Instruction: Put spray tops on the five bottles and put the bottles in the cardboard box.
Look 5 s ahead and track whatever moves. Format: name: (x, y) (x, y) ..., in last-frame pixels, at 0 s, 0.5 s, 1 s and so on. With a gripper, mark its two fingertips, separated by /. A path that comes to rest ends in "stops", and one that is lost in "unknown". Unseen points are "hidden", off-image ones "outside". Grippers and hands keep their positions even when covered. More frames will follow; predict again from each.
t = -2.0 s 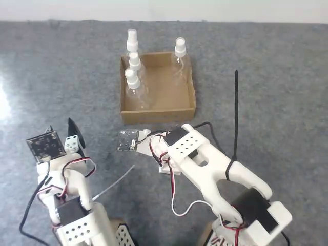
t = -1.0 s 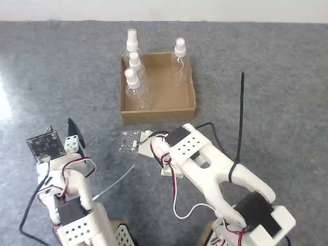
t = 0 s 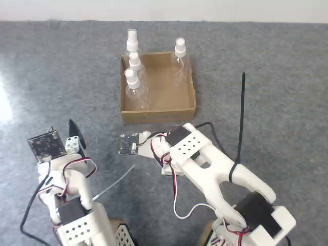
left gripper: (51, 127)/(70, 119) (51, 127)/(70, 119) (51, 127)/(70, 119) (51, 127)/(70, 119) (51, 127)/(70, 119) (51, 127)/(70, 119) (52, 134)/(72, 130) (55, 141)/(76, 139) (59, 149)/(81, 148) (64, 162)/(84, 167) (68, 178)/(87, 189)
right gripper: (173, 165)/(173, 138) (166, 159)/(176, 135) (160, 155)/(174, 133) (162, 159)/(172, 137) (164, 160)/(172, 139) (163, 158)/(173, 138) (163, 153)/(175, 135) (163, 149)/(177, 131) (164, 144)/(180, 127) stops

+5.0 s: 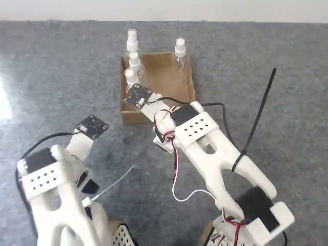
white spray top with dip tube: (96, 197) (96, 197) (96, 197) (96, 197) (96, 197) hidden hidden (82, 189) stops
left gripper: (68, 178)/(87, 189) (72, 183)/(91, 196) (74, 184)/(92, 198) (74, 184)/(92, 198) (87, 184)/(105, 198) (89, 186)/(98, 193) (78, 184)/(86, 187) (64, 179)/(76, 181) (61, 179)/(82, 180) (65, 180)/(85, 182) (69, 184)/(88, 187)

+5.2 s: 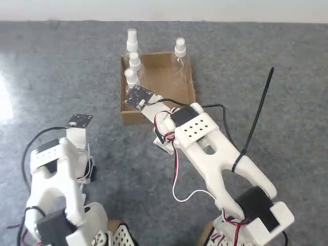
white spray top with dip tube: (83, 188) (73, 181) (64, 174) (52, 169) (43, 169) (44, 168) (48, 165) (52, 162) (55, 163) stops
left gripper: (71, 187)/(88, 189) (62, 178)/(78, 178) (54, 170)/(68, 167) (38, 168)/(51, 162) (19, 174)/(32, 166) (18, 176)/(32, 172) (29, 173)/(43, 175) (40, 171)/(54, 179) (46, 166)/(60, 176) (51, 160)/(65, 173) (51, 161)/(58, 177)

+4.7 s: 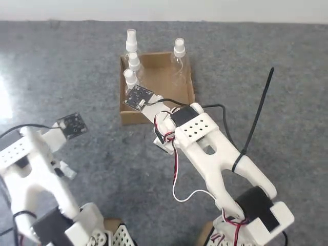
white spray top with dip tube: (56, 164) (56, 164) (56, 165) (57, 165) (66, 174) (70, 179) (72, 182) (71, 182) (67, 181) (56, 179) (45, 177)
left gripper: (48, 161)/(57, 176) (53, 161)/(59, 177) (57, 162)/(60, 176) (59, 162)/(64, 173) (68, 168)/(74, 178) (73, 172)/(79, 182) (76, 174)/(81, 185) (76, 173)/(81, 184) (73, 172)/(78, 183) (63, 166)/(70, 176) (53, 160)/(61, 169)

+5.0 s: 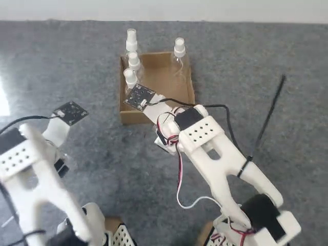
white spray top with dip tube: (45, 177) (51, 153) (56, 129) (62, 110) (71, 95) (80, 104) (78, 109) (76, 106) (83, 106) (86, 106) (105, 110)
clear plastic bottle: hidden hidden (170, 132) (172, 127) (174, 126) (173, 122) (160, 125) (147, 135) (142, 138) stops
left gripper: (53, 160)/(61, 169) (53, 140)/(63, 144) (54, 119)/(65, 119) (55, 99)/(69, 96) (58, 82)/(74, 77) (66, 93)/(83, 86) (60, 101)/(79, 95) (57, 101)/(76, 92) (64, 100)/(83, 91) (67, 99)/(86, 91) (88, 99)/(107, 94)
right gripper: (163, 143)/(178, 127) (161, 140)/(177, 123) (160, 135)/(177, 119) (161, 129)/(179, 114) (161, 126)/(180, 111) (160, 122)/(179, 107) (147, 128)/(167, 110) (133, 139)/(152, 120) (129, 144)/(146, 124) stops

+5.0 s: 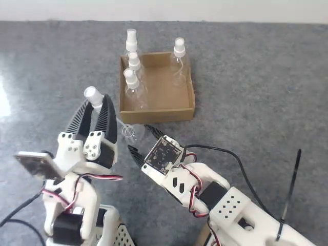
white spray top with dip tube: (105, 110) (108, 113) (127, 121) (128, 122) (131, 128) (133, 129) stops
left gripper: (88, 99)/(107, 94) (92, 103)/(110, 99) (112, 107)/(129, 107) (113, 107)/(131, 107) (108, 106)/(131, 106) (88, 103)/(112, 99) (84, 100)/(108, 95) (85, 102)/(108, 97) (89, 110)/(111, 105) (88, 110)/(110, 106) (82, 109)/(104, 103)

